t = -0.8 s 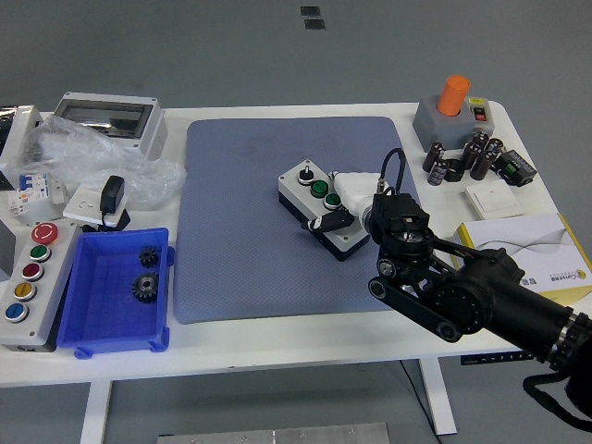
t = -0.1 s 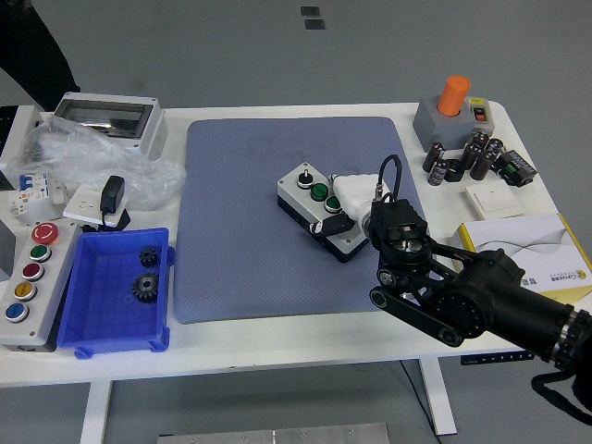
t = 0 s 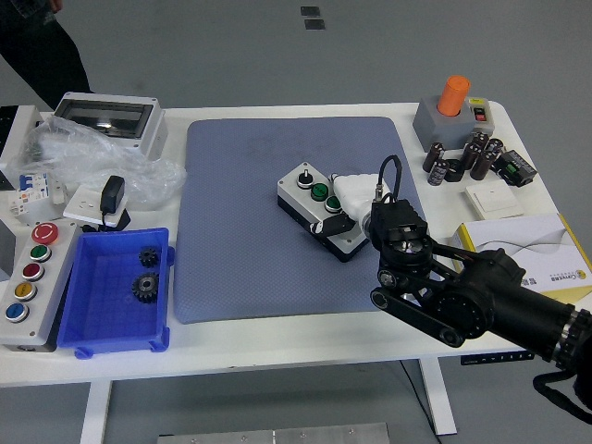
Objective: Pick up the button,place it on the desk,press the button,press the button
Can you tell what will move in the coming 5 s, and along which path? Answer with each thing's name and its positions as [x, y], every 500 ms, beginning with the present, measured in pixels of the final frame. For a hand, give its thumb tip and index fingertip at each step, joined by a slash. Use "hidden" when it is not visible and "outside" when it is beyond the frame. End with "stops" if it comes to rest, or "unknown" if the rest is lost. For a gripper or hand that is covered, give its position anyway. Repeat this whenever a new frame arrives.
grey four-button control box: [322, 212] [321, 215] [304, 224] [288, 230] [276, 233] [282, 232] [285, 234] stops
white and black robot hand: [310, 228]/[331, 177] [312, 232]/[329, 179] [293, 240]/[305, 191] [282, 248]/[283, 197] [275, 255]/[266, 202] [281, 252]/[272, 201] [284, 254]/[275, 204] [286, 255]/[278, 205] [295, 258]/[282, 203] [296, 252]/[281, 189] [325, 241]/[318, 170]
human hand on the right: [54, 9]/[57, 11] [182, 30]/[183, 37] [130, 20]/[129, 26] outside outside outside outside outside outside [125, 36]/[128, 43] [135, 33]/[137, 39]

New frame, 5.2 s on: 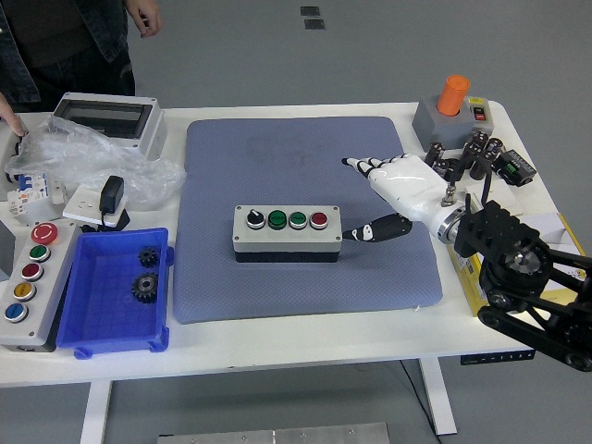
white and black robot hand: [343, 235]/[343, 161] [329, 267]/[325, 199] [350, 243]/[322, 211] [346, 254]/[321, 219] [343, 262]/[318, 225] [339, 261]/[317, 223] [340, 189]/[319, 155] [353, 170]/[373, 101] [379, 184]/[412, 128] [437, 152]/[415, 132] [492, 135]/[436, 137]
human hand on the right: [142, 31]/[143, 36] [142, 52]/[146, 56] [123, 69]/[130, 75] outside outside outside outside outside outside outside outside

